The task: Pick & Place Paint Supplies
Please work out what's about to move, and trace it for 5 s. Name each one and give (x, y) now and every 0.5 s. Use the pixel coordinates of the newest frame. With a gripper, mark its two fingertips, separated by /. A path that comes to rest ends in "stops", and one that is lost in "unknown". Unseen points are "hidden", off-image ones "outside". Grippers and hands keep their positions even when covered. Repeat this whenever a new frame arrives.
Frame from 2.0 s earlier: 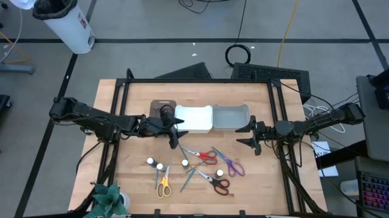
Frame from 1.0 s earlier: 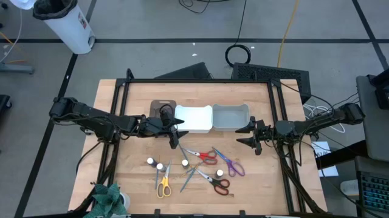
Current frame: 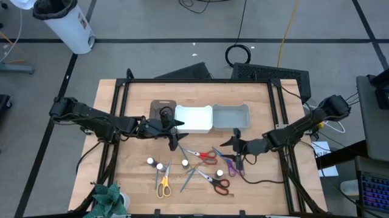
dark paint bottle with white cap: (219, 174) (219, 174) (219, 174) (219, 174) (219, 174) (219, 174) (218, 172) (217, 168) (214, 157) (213, 149) (211, 144)
robot's left gripper: (185, 123)/(189, 134) (185, 124)/(189, 134) (185, 124)/(189, 135) (185, 124)/(188, 135) (185, 124)/(189, 134) (185, 124)/(189, 134) (185, 125)/(189, 135) (185, 126)/(188, 136) (197, 132)/(199, 143) (211, 136)/(212, 148) (213, 138)/(214, 146)
robot's right gripper: (220, 155)/(220, 146) (220, 155)/(220, 146) (220, 155)/(220, 146) (225, 165)/(223, 156) (227, 176)/(222, 164) (222, 182)/(217, 171) (217, 175)/(214, 166) (216, 174)/(215, 169) (212, 157)/(211, 151) (211, 148)/(211, 143) (211, 148)/(211, 143)

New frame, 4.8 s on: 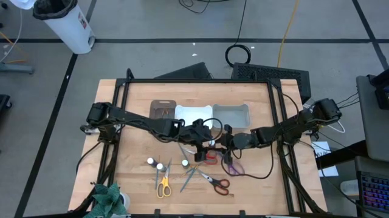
robot's left gripper: (212, 137)/(214, 148) (214, 139)/(214, 144) (212, 132)/(213, 137) (207, 123)/(208, 128) (203, 121)/(205, 126) stops
robot's right gripper: (211, 148)/(212, 143) (211, 148)/(212, 143) (216, 147)/(216, 139) (228, 141)/(229, 132) (231, 141)/(231, 133) (234, 139)/(233, 131) stops

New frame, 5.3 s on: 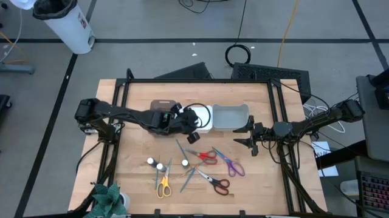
robot's left gripper: (195, 117)/(198, 122) (185, 109)/(188, 112) (182, 107)/(185, 110) (182, 108)/(185, 112) (181, 109)/(185, 113) (180, 108)/(186, 114) (183, 107)/(188, 114) (193, 119)/(196, 127) (194, 119)/(197, 128) (194, 120)/(197, 128) (197, 125)/(198, 136)

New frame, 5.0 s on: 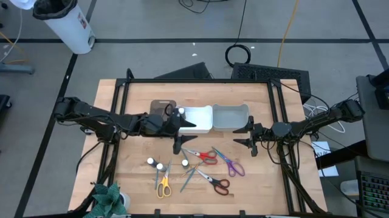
robot's left gripper: (197, 125)/(198, 136) (196, 126)/(197, 137) (193, 129)/(194, 139) (193, 133)/(193, 143) stops

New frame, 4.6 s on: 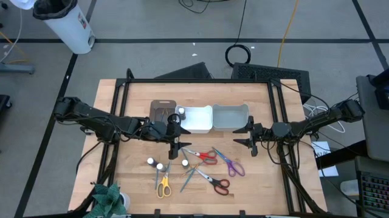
dark paint bottle with white cap: (185, 164) (185, 164) (185, 164) (185, 164) (185, 164) (185, 164) (185, 164) (186, 164) (185, 153) (182, 137) (179, 121)
robot's left gripper: (191, 133)/(192, 143) (191, 133)/(192, 143) (191, 135)/(191, 145) (172, 145)/(170, 156) (179, 163)/(177, 174) (186, 157)/(184, 167) (186, 159)/(184, 169) (188, 159)/(186, 168) (186, 148)/(186, 154) (176, 118)/(177, 123) (177, 115)/(179, 120)

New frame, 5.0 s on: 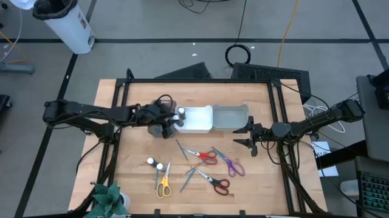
robot's left gripper: (177, 115)/(179, 120) (181, 120)/(182, 124) (181, 119)/(184, 126) (179, 112)/(183, 124) (180, 135)/(178, 149) (189, 158)/(188, 170) (196, 156)/(198, 167) (197, 159)/(199, 168) (197, 158)/(199, 165) (198, 162)/(198, 163) (201, 166)/(201, 166)

